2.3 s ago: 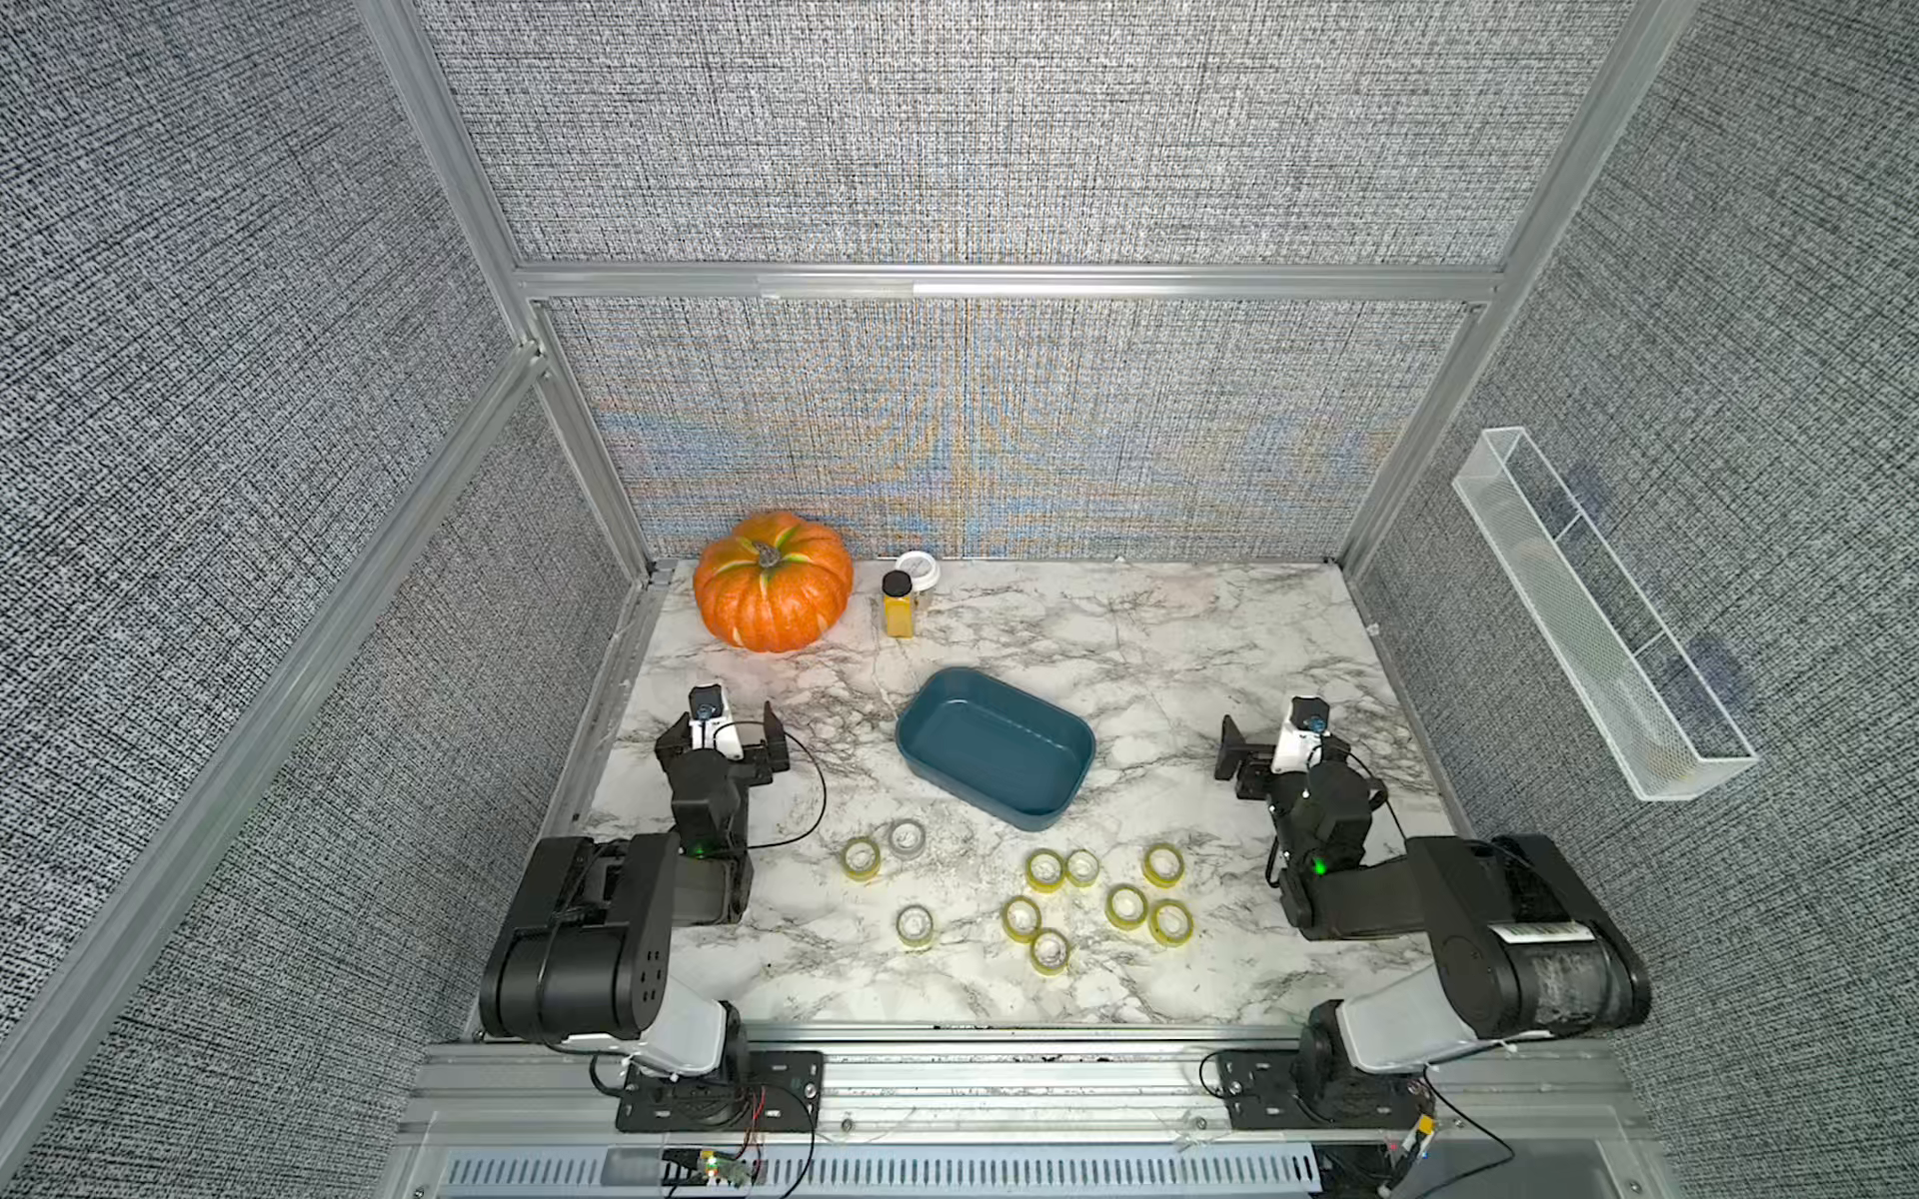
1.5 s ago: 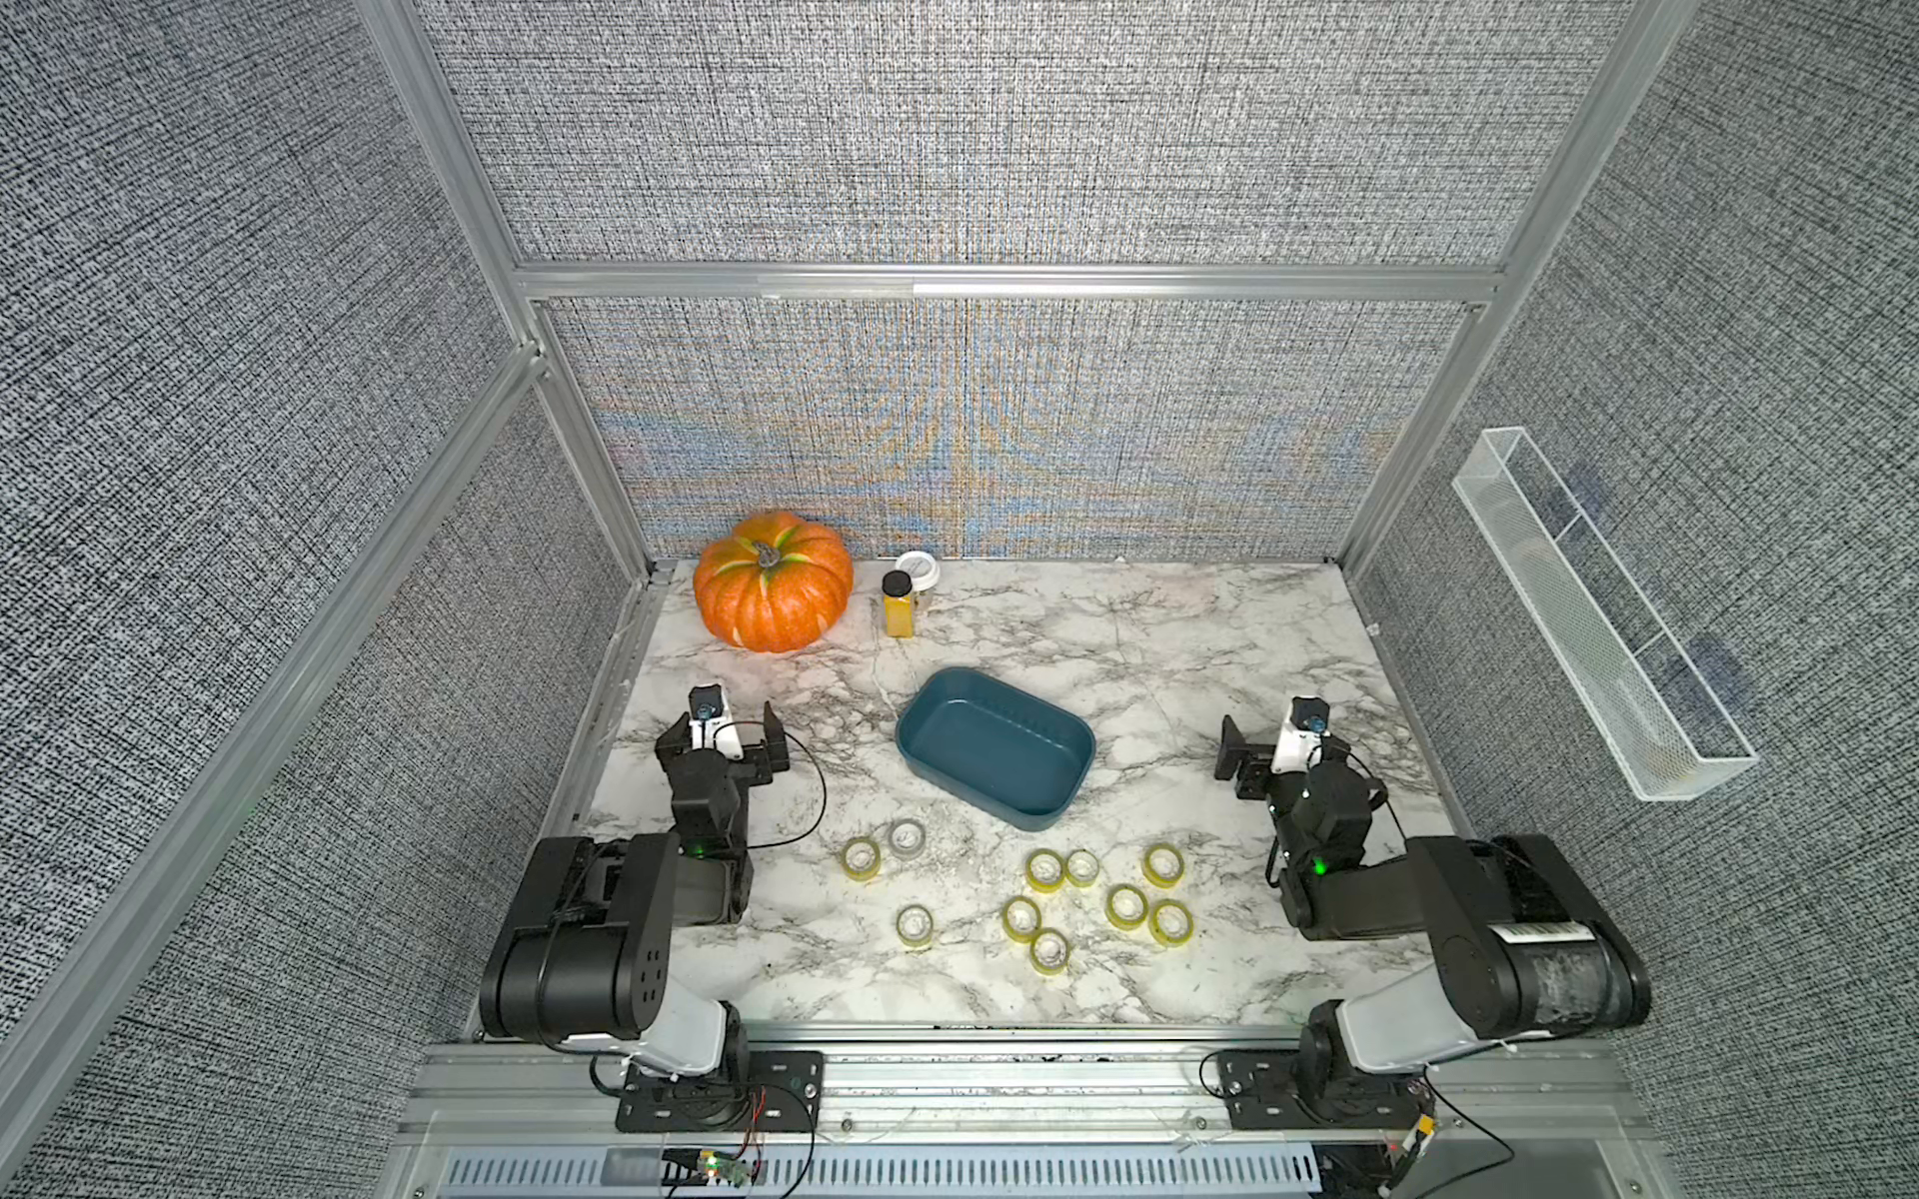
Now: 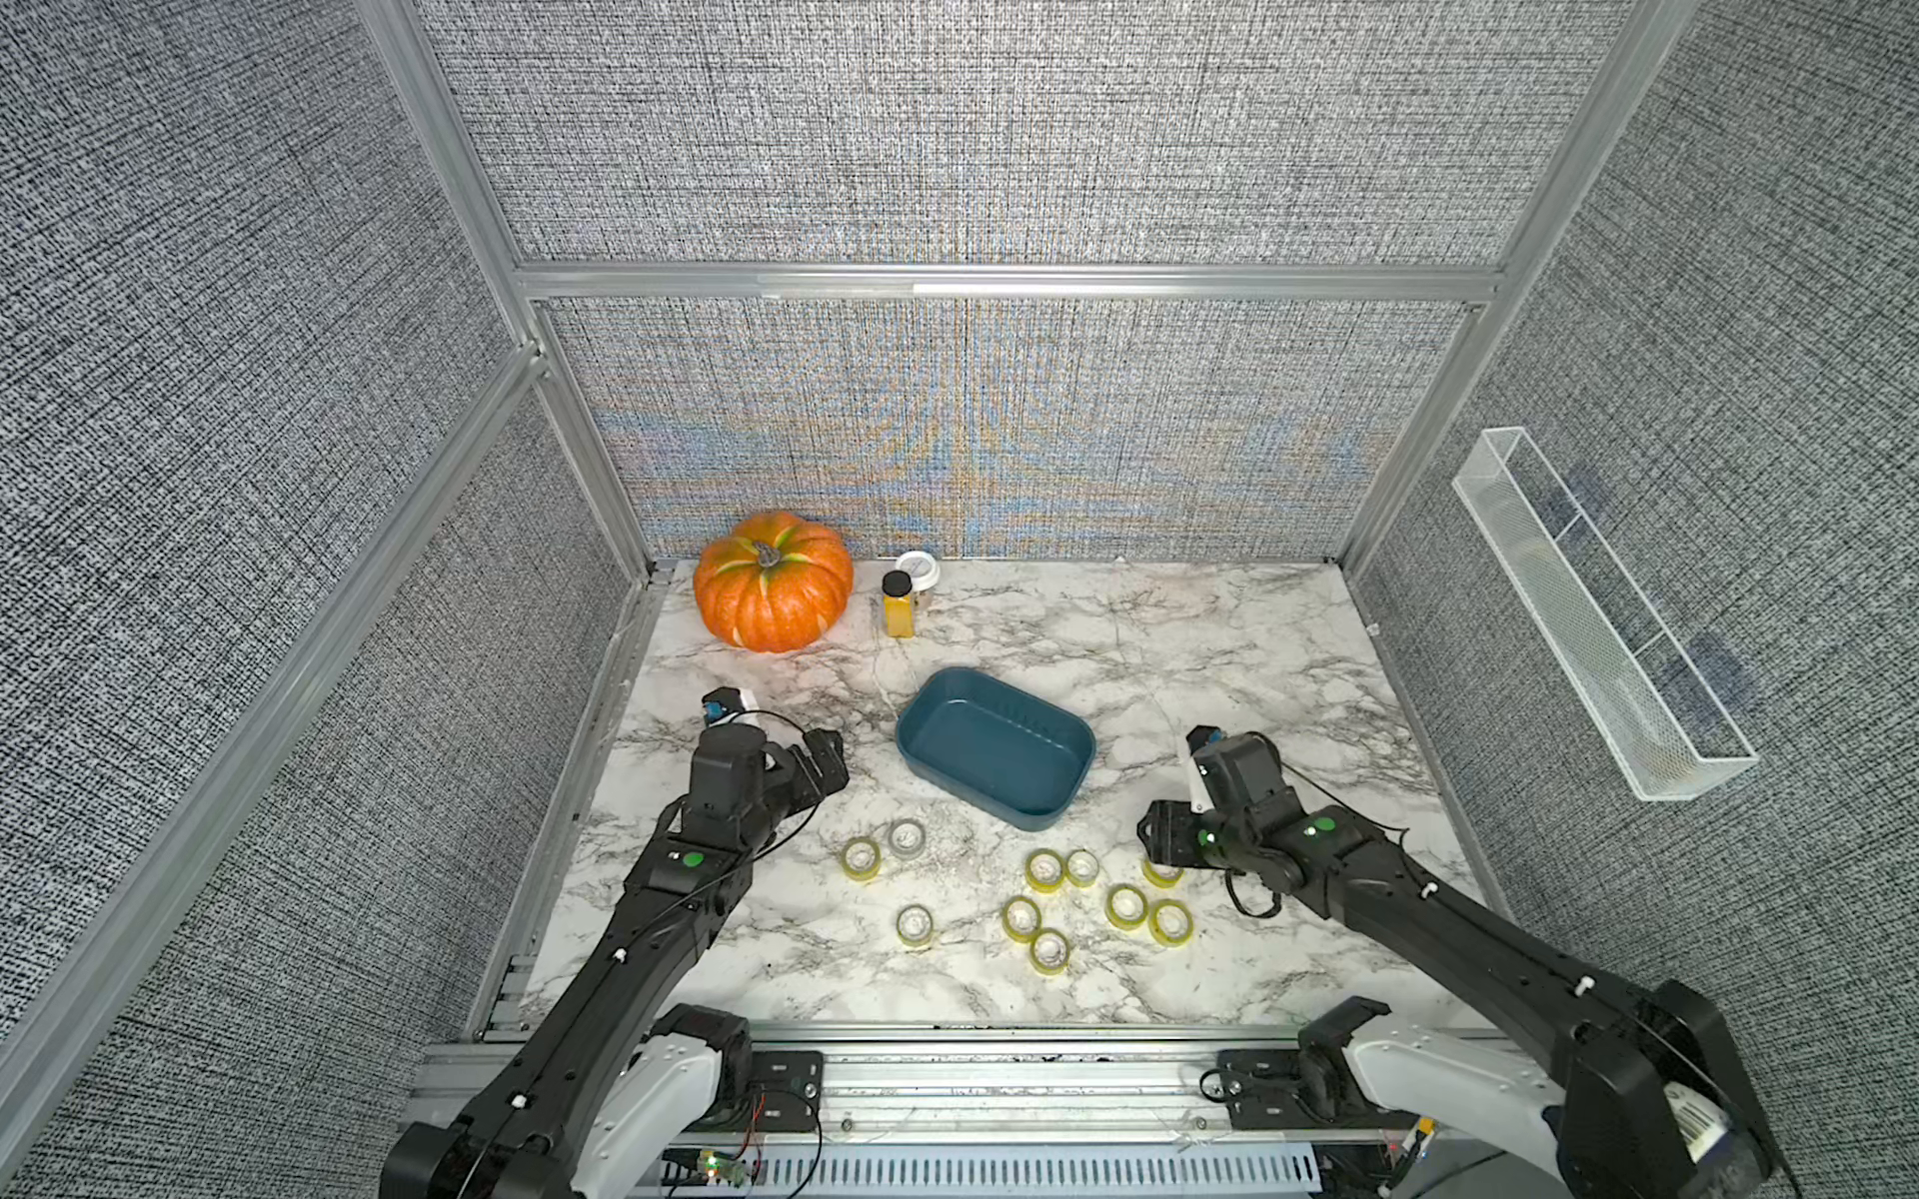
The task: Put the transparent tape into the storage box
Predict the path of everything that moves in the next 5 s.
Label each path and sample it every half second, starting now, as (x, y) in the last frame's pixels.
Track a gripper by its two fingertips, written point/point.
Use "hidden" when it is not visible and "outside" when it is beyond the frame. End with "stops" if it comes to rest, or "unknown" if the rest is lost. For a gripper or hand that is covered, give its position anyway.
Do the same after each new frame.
yellowish transparent tape roll: (1160, 863) hidden hidden hidden hidden (1109, 770) hidden (963, 761) stops
robot's left gripper: (771, 767)/(837, 737) (817, 768)/(879, 742) (828, 769)/(891, 745) (829, 761)/(893, 737) (837, 769)/(902, 747) (843, 752)/(917, 738) (838, 722)/(916, 715) (806, 680)/(879, 666) (797, 656)/(865, 642) (843, 704)/(897, 685) (842, 709)/(898, 691)
robot's right gripper: (1139, 829)/(1186, 831) (1131, 868)/(1175, 870) (1128, 875)/(1169, 873) (1150, 873)/(1153, 873) (1142, 835)/(1150, 835) (1116, 778)/(1123, 777) (1051, 761)/(1057, 760) (973, 752)/(979, 750) (961, 715)/(997, 707) (1044, 766)/(1082, 756) (1092, 868)/(1129, 861)

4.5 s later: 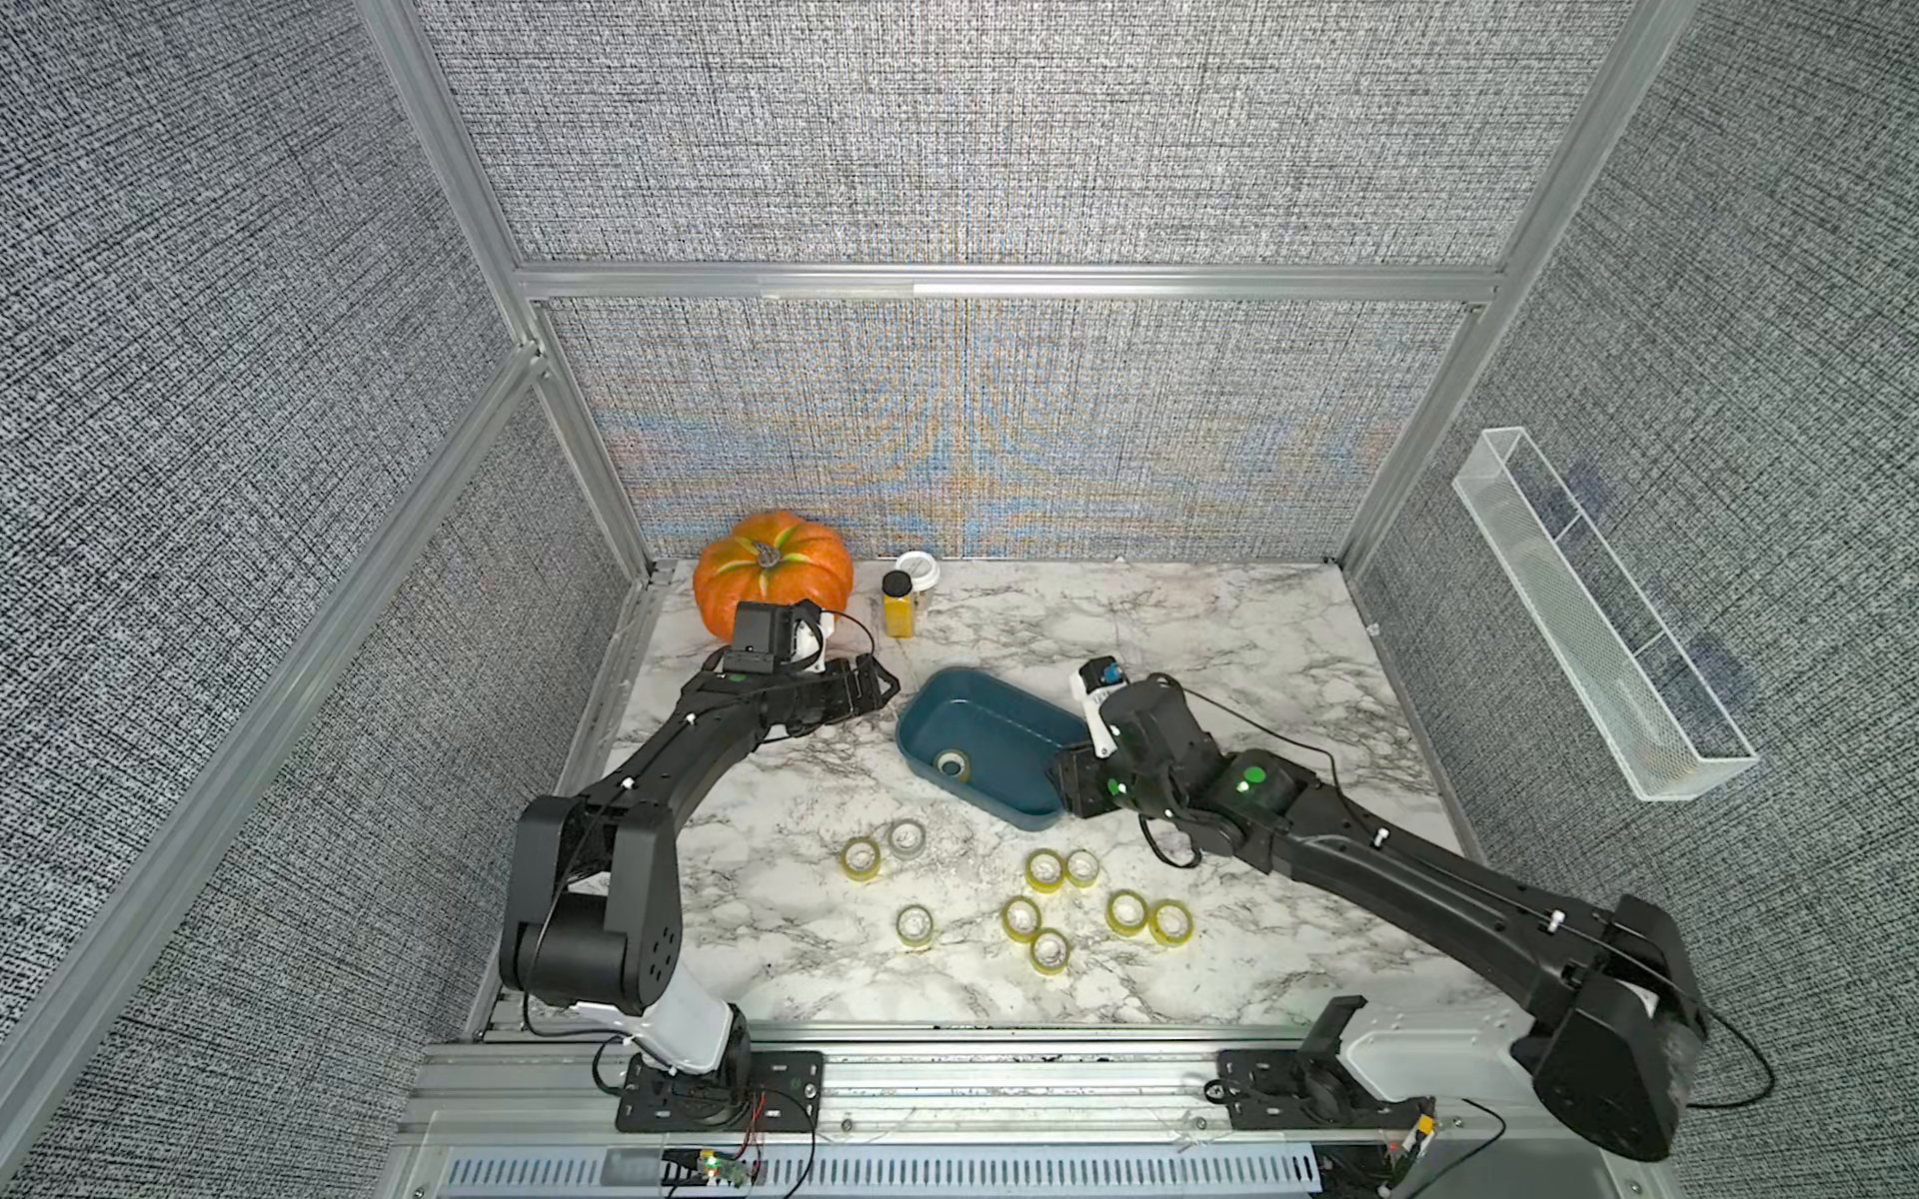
yellowish transparent tape roll: (1083, 866) (1083, 866) (1099, 863) (1118, 860) hidden hidden hidden hidden hidden (971, 743) (971, 743)
robot's left gripper: (843, 704)/(897, 685) (842, 709)/(898, 691) (842, 696)/(903, 685) (848, 693)/(910, 685) (841, 690)/(905, 682) (839, 690)/(903, 682) (855, 620)/(918, 614) (856, 659)/(918, 650) (846, 669)/(905, 654) (845, 668)/(904, 653) (861, 673)/(918, 659)
robot's right gripper: (1044, 766)/(1082, 756) (1092, 868)/(1129, 861) (1106, 860)/(1144, 856) (1106, 846)/(1143, 843) (1099, 862)/(1131, 856) (1133, 848)/(1137, 847) (1127, 786)/(1132, 785) (1043, 732)/(1047, 732) (988, 733)/(991, 732) (958, 726)/(989, 720) (1039, 751)/(1074, 743)

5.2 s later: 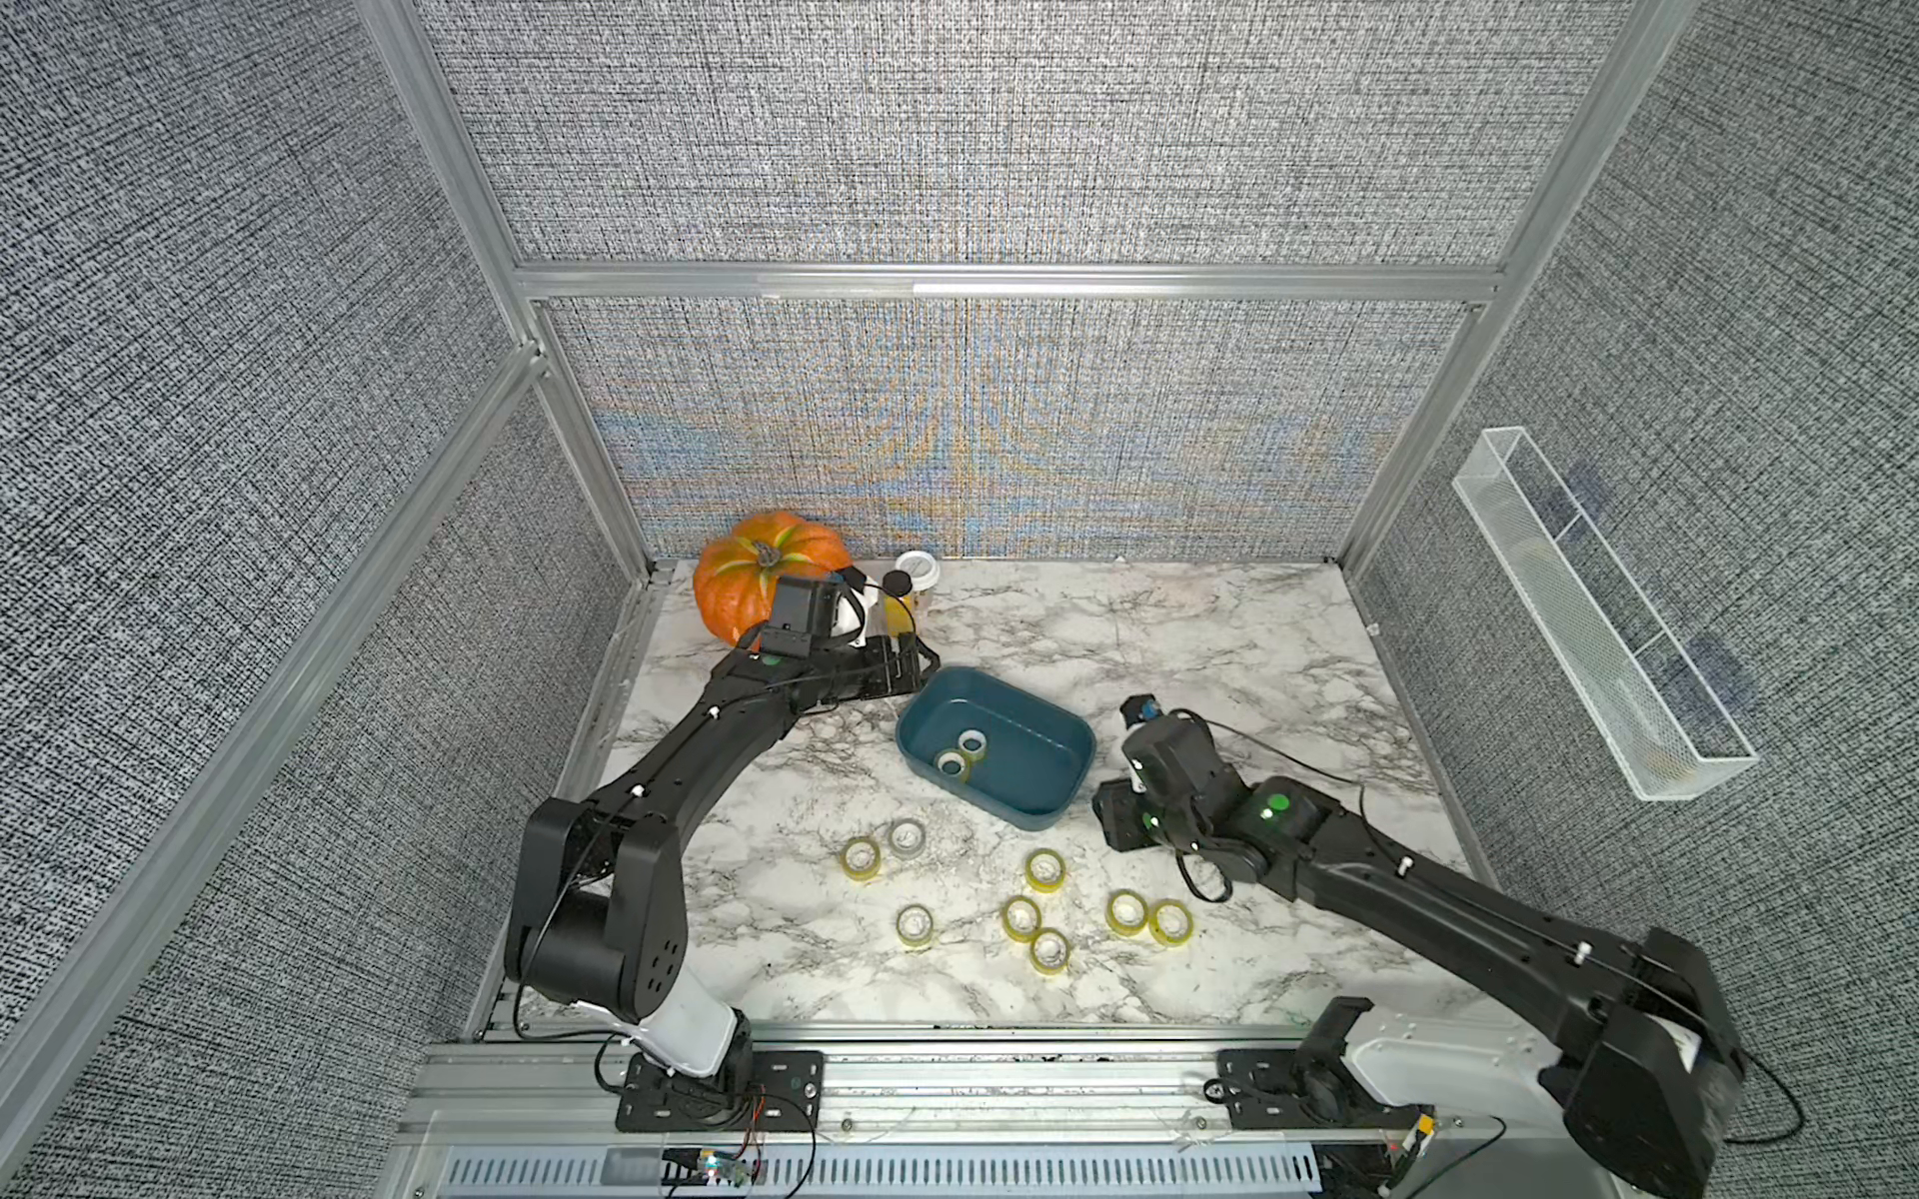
yellowish transparent tape roll: (1124, 911) (1124, 911) (1124, 911) (1124, 911) hidden hidden hidden hidden hidden hidden (1011, 755)
robot's right gripper: (1093, 803)/(1130, 797) (1102, 879)/(1137, 876) (1041, 836)/(1074, 833) (1077, 789)/(1111, 788) (1107, 913)/(1141, 910) (1091, 916)/(1120, 911) (1107, 909)/(1109, 908) (1116, 859)/(1124, 858) (1050, 751)/(1059, 750) (997, 743)/(1006, 742) (1005, 728)/(1039, 723)

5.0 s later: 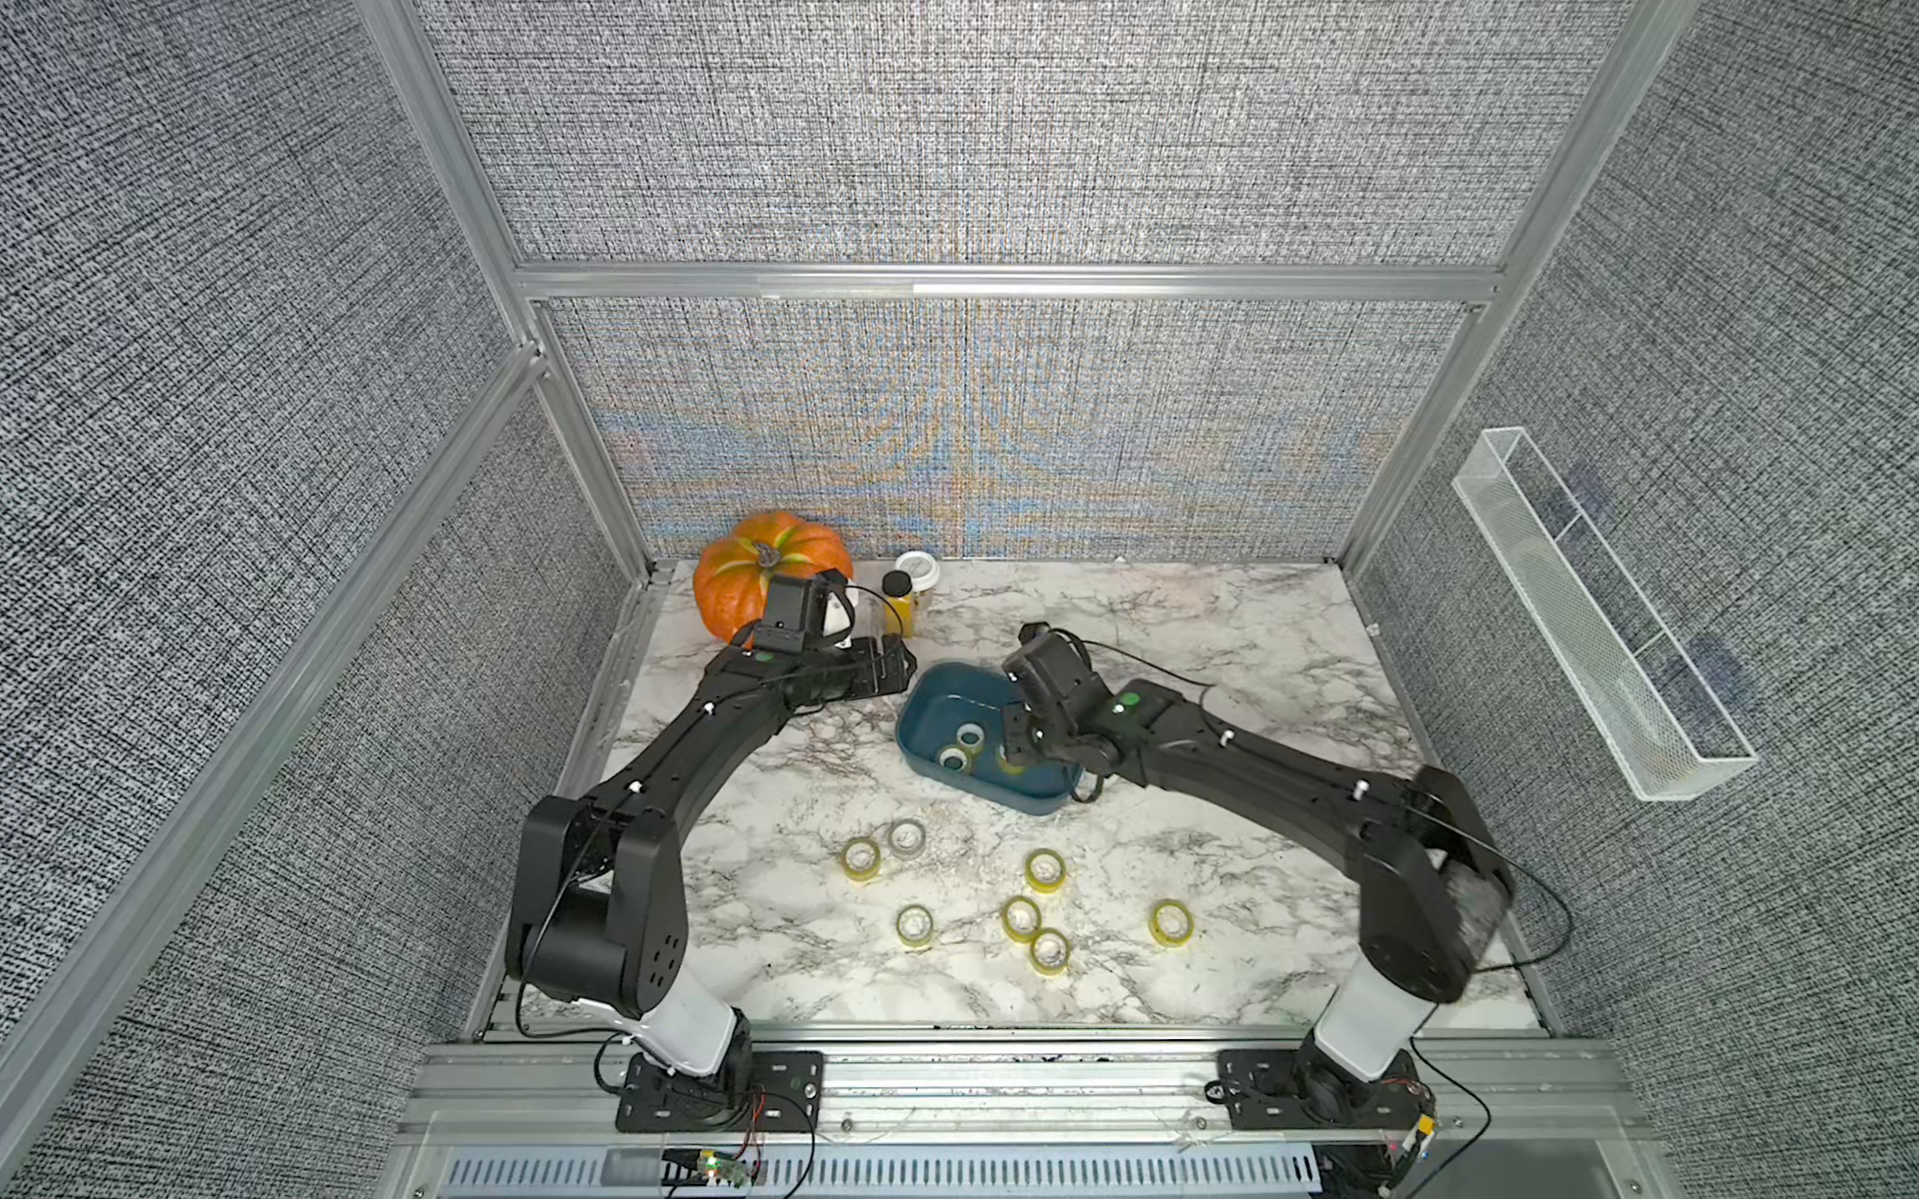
robot's left gripper: (851, 673)/(914, 663) (874, 671)/(935, 664) (887, 674)/(948, 669) (873, 674)/(938, 672) (871, 675)/(936, 673) (869, 673)/(936, 672) (873, 674)/(939, 673) (904, 695)/(963, 689) (843, 663)/(914, 660) (836, 672)/(901, 660) (828, 666)/(894, 652)
robot's right gripper: (1005, 728)/(1039, 723) (1099, 767)/(1137, 760) (1130, 840)/(1167, 836) (1133, 901)/(1166, 899) (1134, 927)/(1167, 926) (1133, 897)/(1139, 897) (1107, 839)/(1114, 839) (1054, 742)/(1060, 741) (1023, 730)/(1029, 730) (978, 722)/(983, 722) (928, 700)/(948, 698)

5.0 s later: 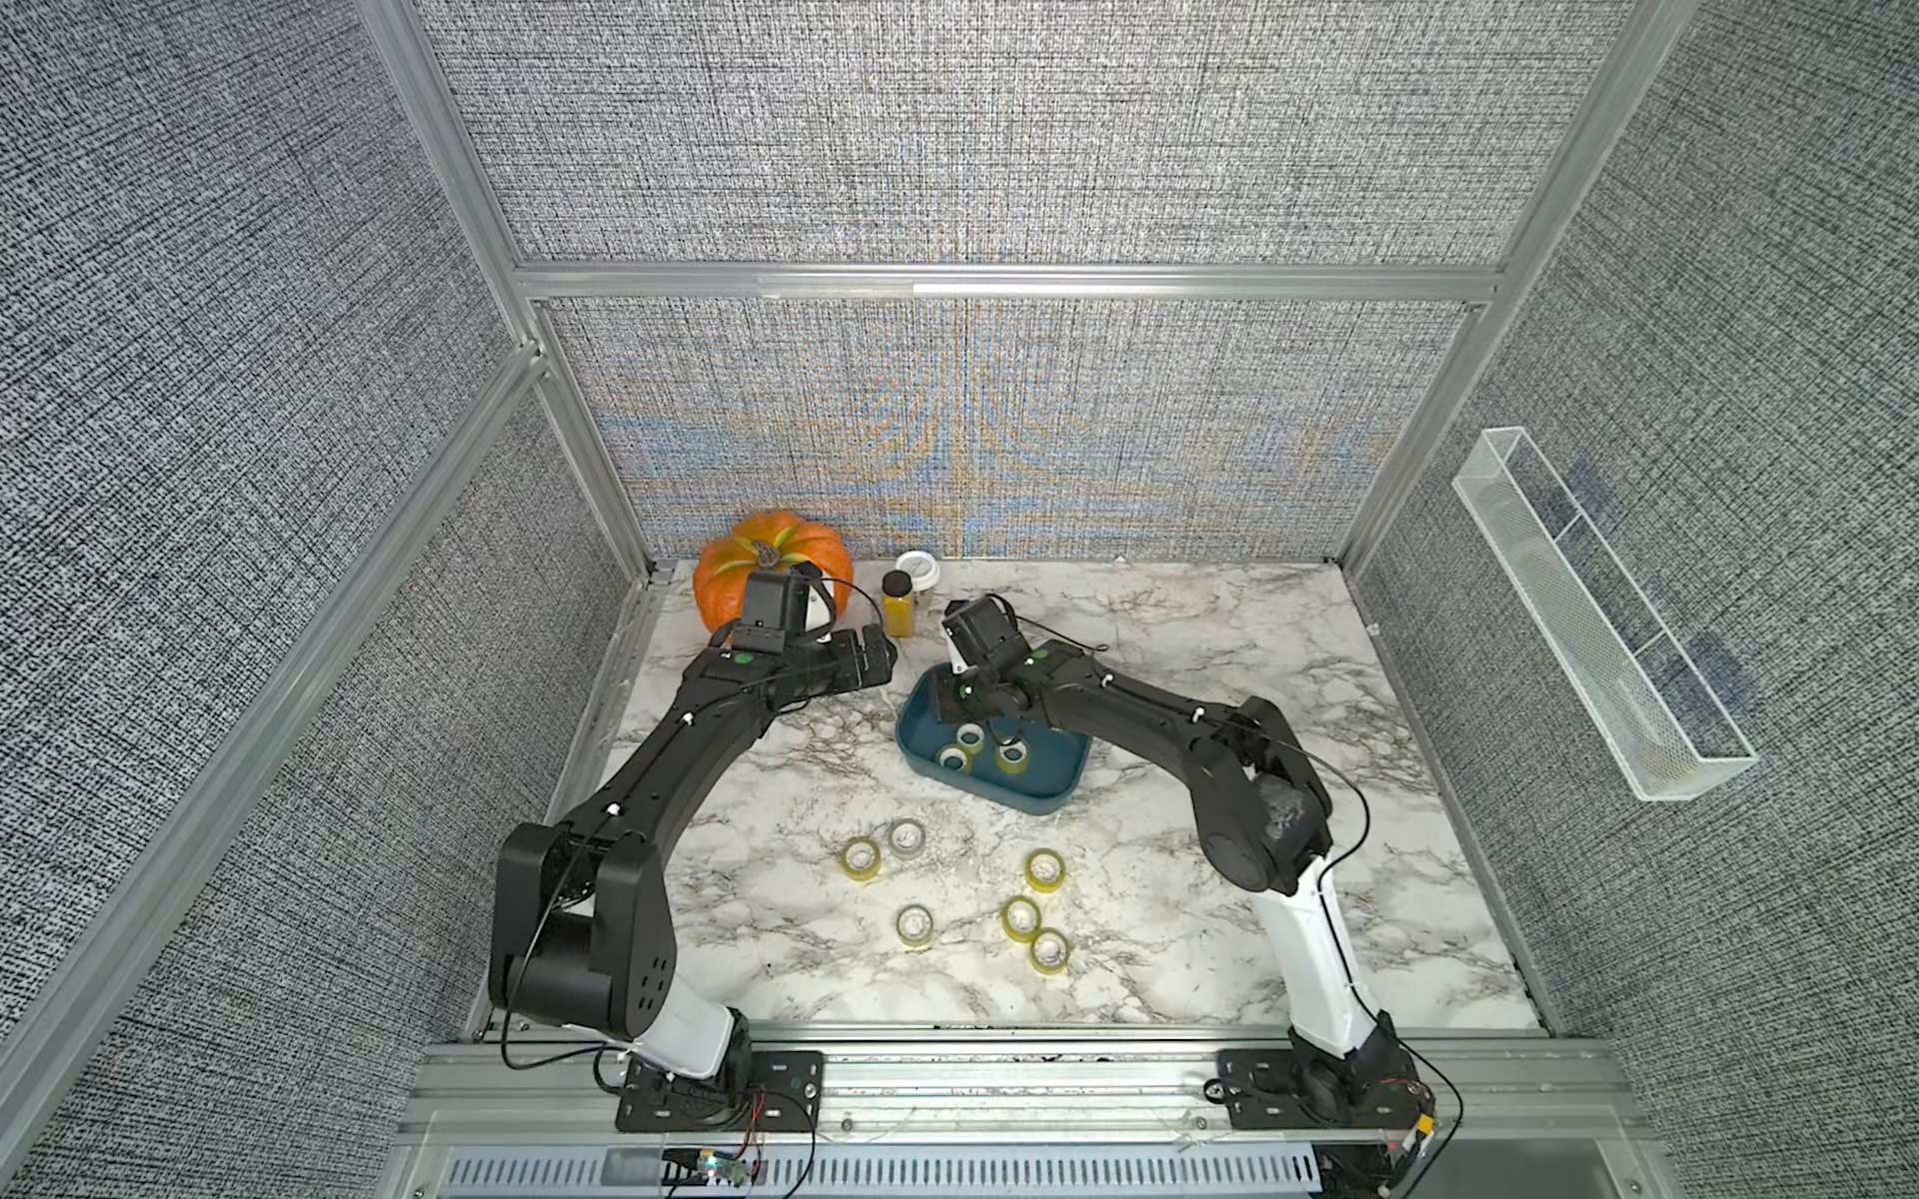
yellowish transparent tape roll: hidden (945, 701) (945, 701) hidden hidden (963, 713) hidden hidden hidden (989, 713) (989, 713)
robot's left gripper: (828, 667)/(894, 652) (824, 661)/(891, 648) (837, 664)/(901, 649) (810, 652)/(878, 638) (807, 653)/(875, 639) (808, 655)/(876, 641) (808, 656)/(877, 643) (808, 656)/(877, 643) (809, 660)/(877, 647) (827, 693)/(890, 673) (825, 724)/(889, 701)
robot's right gripper: (932, 699)/(945, 698) (957, 686)/(1011, 681) (1001, 731)/(1025, 727) (932, 699)/(959, 695) (955, 696)/(968, 694) (978, 715)/(990, 713) (945, 718)/(956, 718) (983, 720)/(994, 720) (997, 713)/(1044, 710) (1013, 720)/(1030, 719) (978, 711)/(991, 710)

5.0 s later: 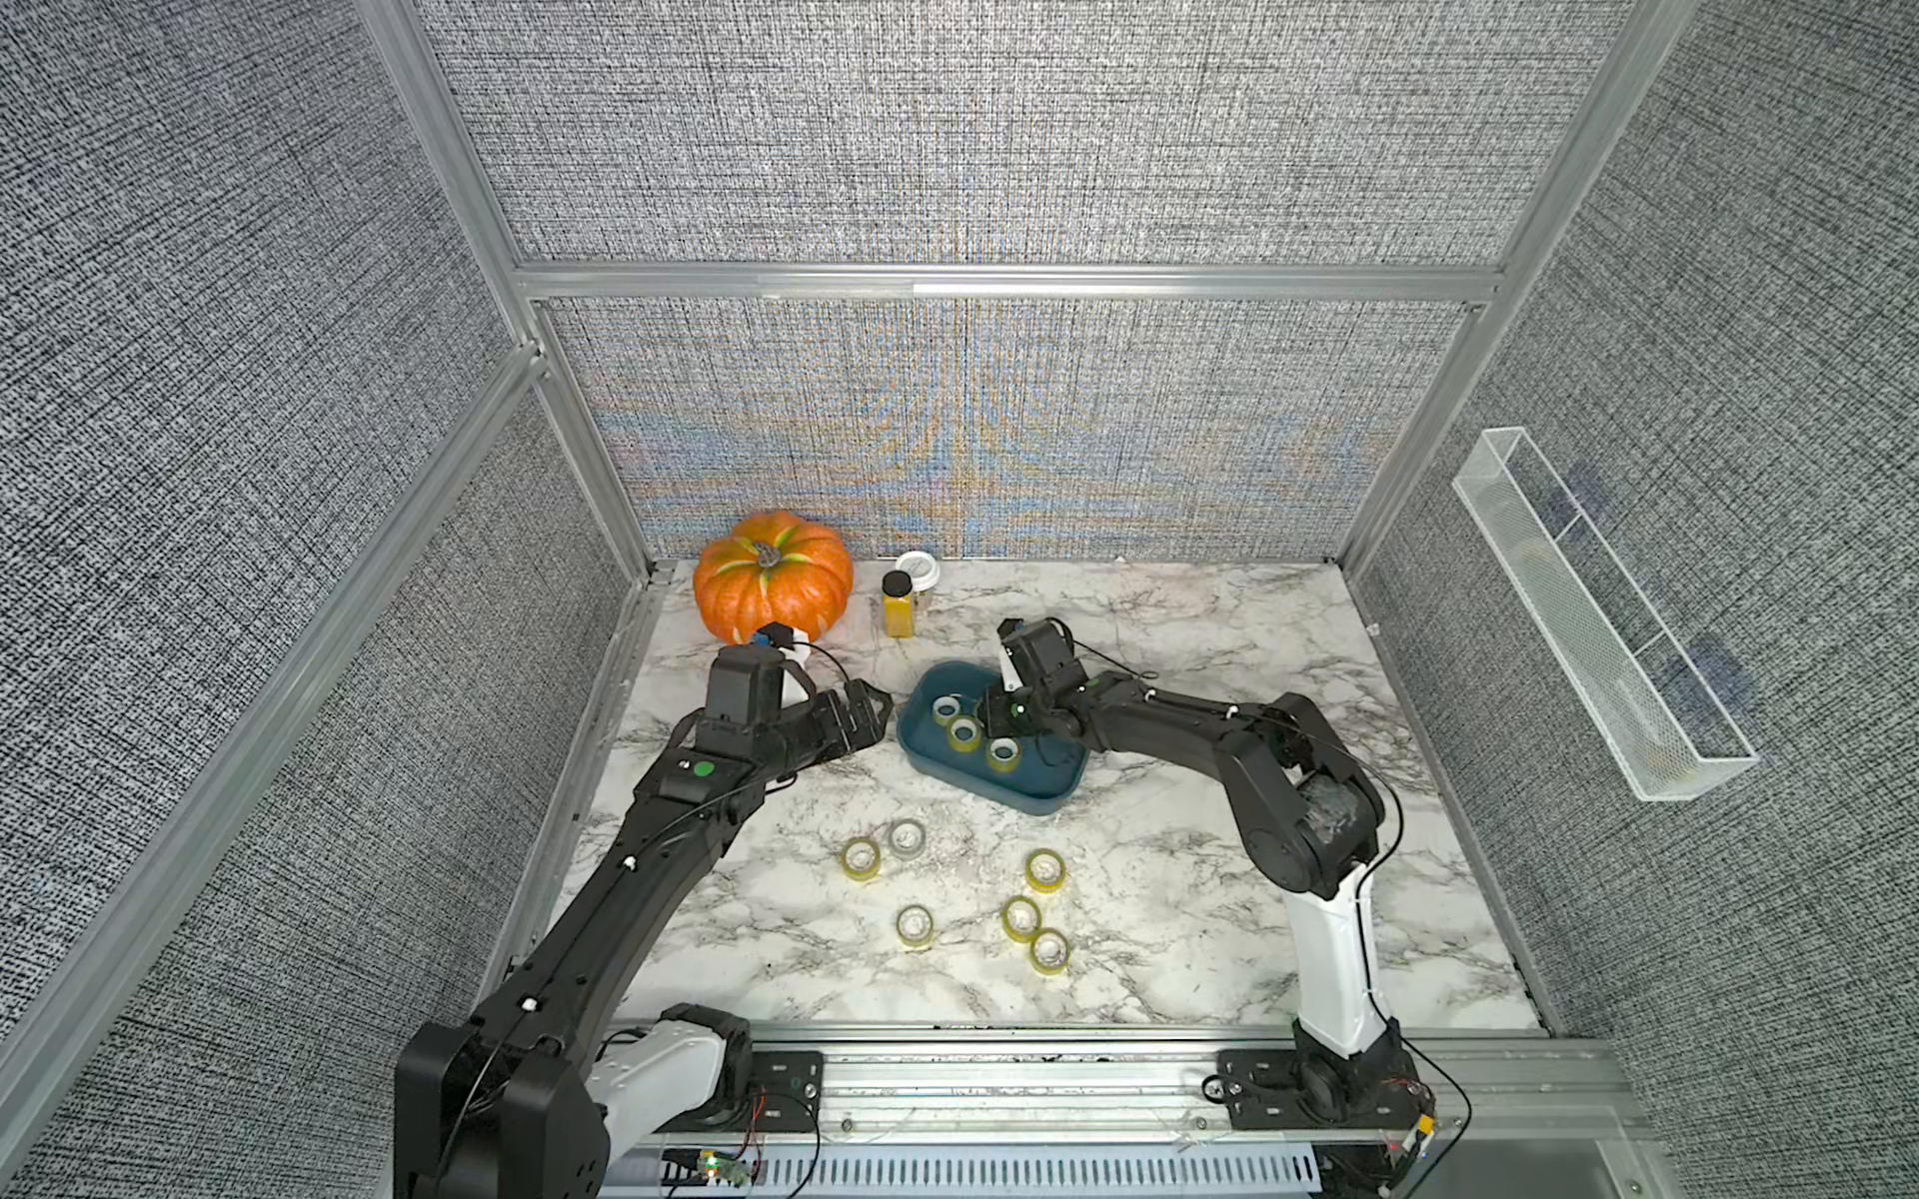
yellowish transparent tape roll: (1043, 869) (1043, 869) (1043, 869) (1043, 869) (1043, 869) (1043, 866) (1055, 863) (1064, 788) hidden (1031, 731) (1031, 734)
robot's left gripper: (826, 724)/(890, 701) (839, 740)/(905, 719) (859, 788)/(925, 770) (869, 854)/(935, 833) (874, 853)/(940, 829) (874, 853)/(940, 828) (869, 840)/(935, 814) (862, 818)/(931, 793) (858, 787)/(929, 763) (864, 794)/(934, 771) (869, 840)/(938, 817)
robot's right gripper: (979, 711)/(993, 710) (987, 696)/(1009, 694) (1046, 751)/(1075, 745) (1075, 865)/(1104, 855) (1050, 871)/(1080, 862) (1045, 864)/(1074, 855) (1064, 858)/(1076, 855) (1072, 784)/(1085, 781) (1033, 718)/(1042, 716) (1024, 721)/(1066, 709) (1042, 733)/(1087, 722)

